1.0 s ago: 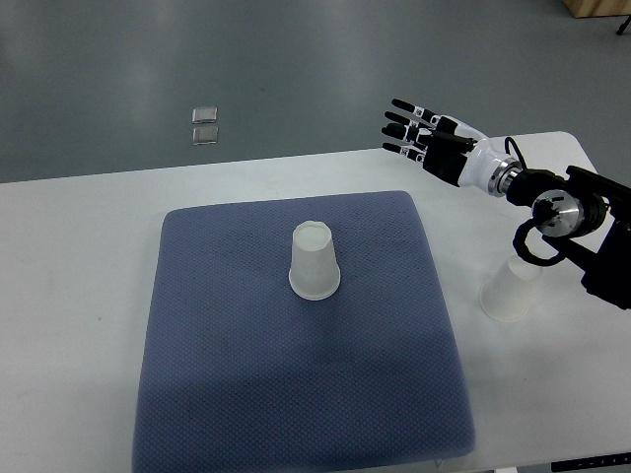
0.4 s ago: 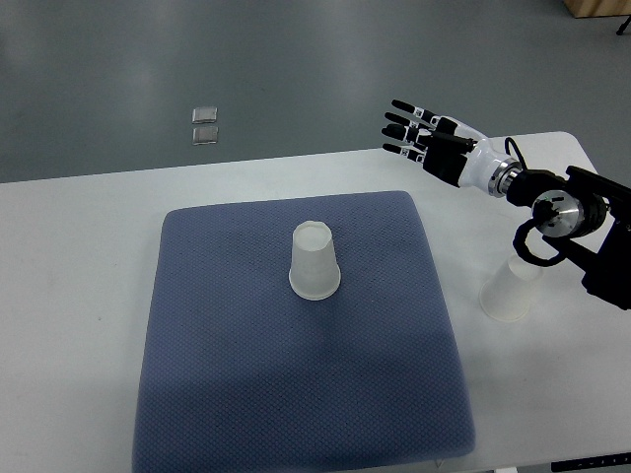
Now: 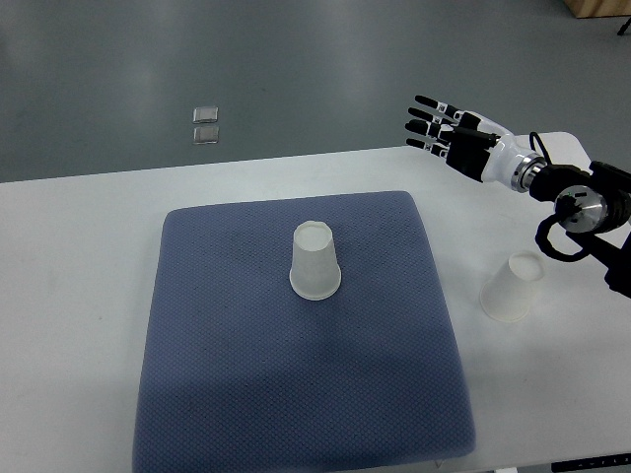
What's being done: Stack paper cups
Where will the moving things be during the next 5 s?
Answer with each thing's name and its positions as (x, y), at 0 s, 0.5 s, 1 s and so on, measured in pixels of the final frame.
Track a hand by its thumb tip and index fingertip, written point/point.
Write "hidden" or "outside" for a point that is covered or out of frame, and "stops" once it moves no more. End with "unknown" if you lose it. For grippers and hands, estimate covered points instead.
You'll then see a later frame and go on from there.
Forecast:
white paper cup: (512, 287) (512, 287) (512, 287) (512, 287) (512, 287) (511, 286) (509, 279) (470, 238) (417, 195) (357, 188) (340, 198)
black and white robot hand: (441, 136)/(416, 99) (474, 155)/(447, 111) (482, 214)/(453, 154) (514, 274)/(459, 220) (528, 297)/(475, 245) (528, 298)/(488, 264) (524, 290)/(491, 263) (484, 248)/(451, 222) (432, 206)/(397, 180) (373, 196)/(335, 174) (356, 207)/(318, 186)

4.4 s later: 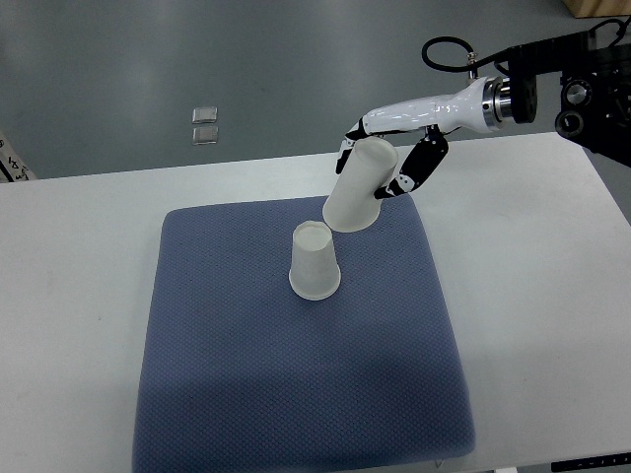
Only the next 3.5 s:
white paper cup: (359, 186) (342, 197) (325, 207) (317, 213) (311, 220) (314, 250) stops
black and white robot hand: (376, 195)/(337, 172) (358, 205)/(320, 184) (340, 215)/(303, 196) (332, 221)/(295, 202) (327, 229)/(289, 208) (337, 232)/(289, 203) (366, 176)/(331, 140) (403, 157)/(374, 130)

